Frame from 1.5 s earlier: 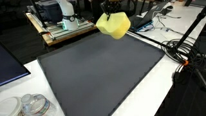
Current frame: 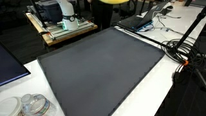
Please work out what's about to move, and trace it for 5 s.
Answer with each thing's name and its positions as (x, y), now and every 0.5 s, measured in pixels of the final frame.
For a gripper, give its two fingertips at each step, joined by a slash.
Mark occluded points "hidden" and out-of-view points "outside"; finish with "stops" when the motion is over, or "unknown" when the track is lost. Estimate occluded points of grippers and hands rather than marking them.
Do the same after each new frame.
yellow sponge: (113, 1) (110, 18) (106, 36) (105, 43) stops
gripper: outside outside outside outside (104, 5)/(114, 8) (105, 14)/(113, 14) (97, 15)/(105, 14) (92, 15)/(98, 13) (88, 18)/(94, 13) (79, 23)/(87, 16) (81, 29)/(89, 21)

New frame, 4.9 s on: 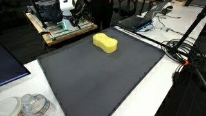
gripper: (80, 29)/(88, 21) (86, 34)/(96, 26) (91, 39)/(100, 31) (99, 39)/(104, 29) (105, 38)/(106, 27) (112, 36)/(110, 26) (119, 33)/(115, 23) (130, 32)/(125, 24) (130, 27)/(128, 23) (125, 21)/(127, 20) (116, 16)/(121, 18)

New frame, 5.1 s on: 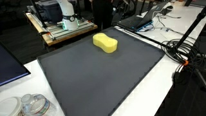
yellow sponge: (105, 43) (105, 43) (105, 43) (105, 43) (105, 43) (105, 43) (105, 43) (105, 43) (106, 43) (106, 40) (106, 33)
gripper: (114, 15)/(120, 18) (102, 10)/(110, 14) (96, 10)/(104, 12) (91, 19)/(99, 17) (92, 22)/(99, 18) (96, 33)/(102, 27) (96, 39)/(100, 31) (97, 43)/(100, 35) (98, 43)/(100, 39) (99, 40)/(100, 39) (100, 31)/(100, 30)

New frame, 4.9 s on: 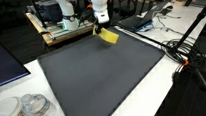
yellow sponge: (106, 34) (107, 23) (108, 11) (110, 4) (112, 3) (101, 19) (84, 43) stops
gripper: (100, 33)/(100, 32) (100, 19)/(101, 18) (101, 7)/(102, 7) outside/(102, 0) outside outside outside outside/(106, 3) (97, 6)/(105, 7) (95, 13)/(104, 13) (98, 19)/(105, 18)

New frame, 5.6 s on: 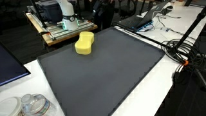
gripper: (94, 15)/(99, 16) (87, 17)/(93, 16) (74, 19)/(83, 16) (64, 22)/(75, 19) (62, 24)/(72, 19) (57, 31)/(66, 24) (57, 40)/(64, 30) (55, 45)/(62, 36) (58, 48)/(65, 39) (64, 49)/(71, 39) (71, 51)/(78, 41)

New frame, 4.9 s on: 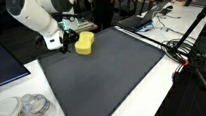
gripper: (69, 51)/(76, 41) (75, 50)/(82, 40) (83, 49)/(88, 40) (89, 44)/(93, 37) (92, 40)/(98, 35) (94, 38)/(103, 34) (89, 32)/(99, 31) (85, 25)/(94, 25) (79, 24)/(89, 21) (74, 29)/(82, 23) (74, 30)/(83, 24)

